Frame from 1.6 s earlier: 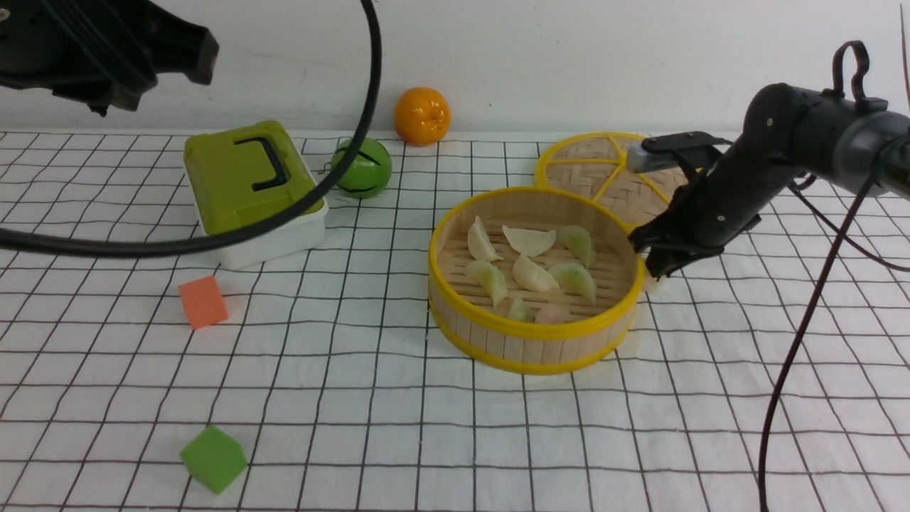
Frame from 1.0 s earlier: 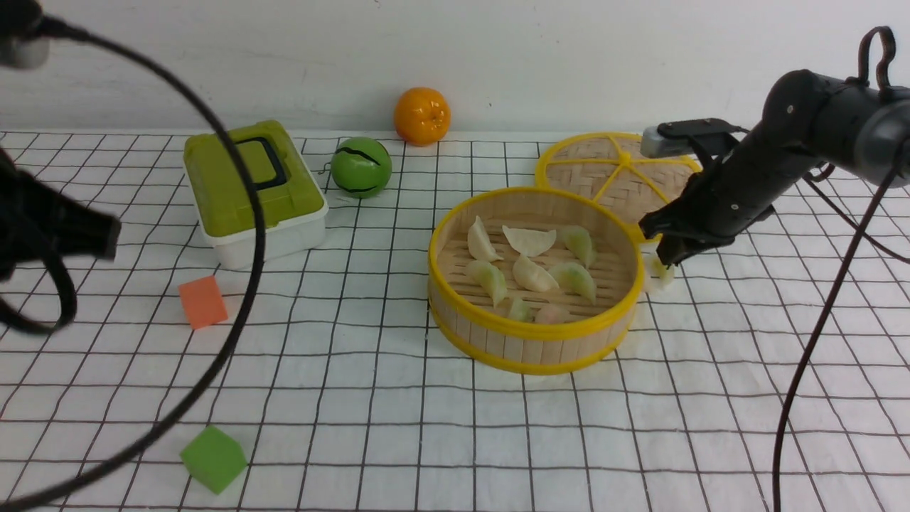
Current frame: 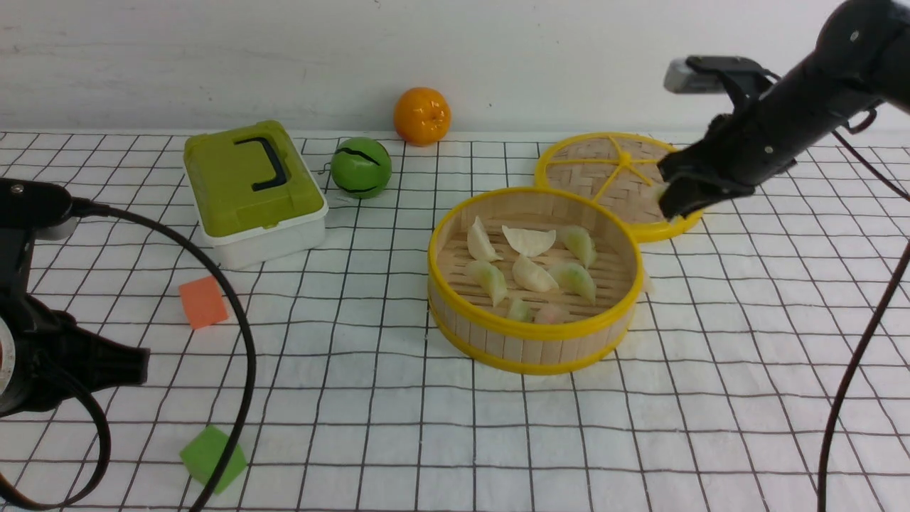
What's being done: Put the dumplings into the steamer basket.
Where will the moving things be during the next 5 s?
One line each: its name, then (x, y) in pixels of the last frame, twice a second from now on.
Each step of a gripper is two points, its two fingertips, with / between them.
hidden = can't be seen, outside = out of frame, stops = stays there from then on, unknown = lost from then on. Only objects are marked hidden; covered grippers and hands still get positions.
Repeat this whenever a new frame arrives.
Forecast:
green dumpling: (671, 216) (619, 260) (577, 298) (576, 305) stops
pale pinkish dumpling: (647, 283) (647, 283) (647, 283) (647, 283) (647, 283) (647, 282) (649, 279) (651, 277) (653, 274) (644, 210) (582, 200)
robot's left gripper: (24, 352)/(50, 354) (39, 344)/(66, 345) (50, 337)/(77, 339) (51, 337)/(79, 338) (51, 336)/(79, 338) (51, 336)/(79, 338) (51, 337)/(79, 339) (49, 337)/(79, 339) (48, 337)/(79, 339) (44, 339)/(76, 341) (39, 344)/(71, 346)
robot's right gripper: (669, 216)/(681, 215) (586, 278)/(598, 275) (583, 309)/(594, 307) (577, 300)/(608, 293) (655, 224)/(689, 219) (635, 282)/(665, 282) (647, 269)/(649, 269) (655, 257)/(659, 256) (639, 272)/(655, 270) (635, 201)/(647, 200) (572, 177)/(584, 178)

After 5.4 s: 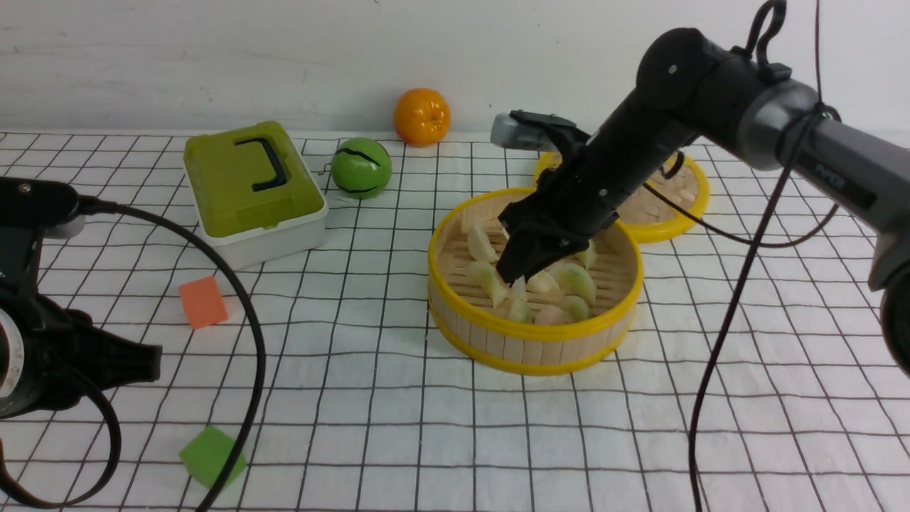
pale pinkish dumpling: (518, 290) (486, 307) stops
robot's left gripper: (40, 351)/(72, 352) (47, 351)/(78, 353) (53, 343)/(84, 344) outside outside outside outside outside outside outside outside
robot's right gripper: (506, 271)/(518, 270) (466, 303)/(478, 300) (467, 303)/(490, 300) (543, 138)/(572, 128) outside outside outside outside outside stops

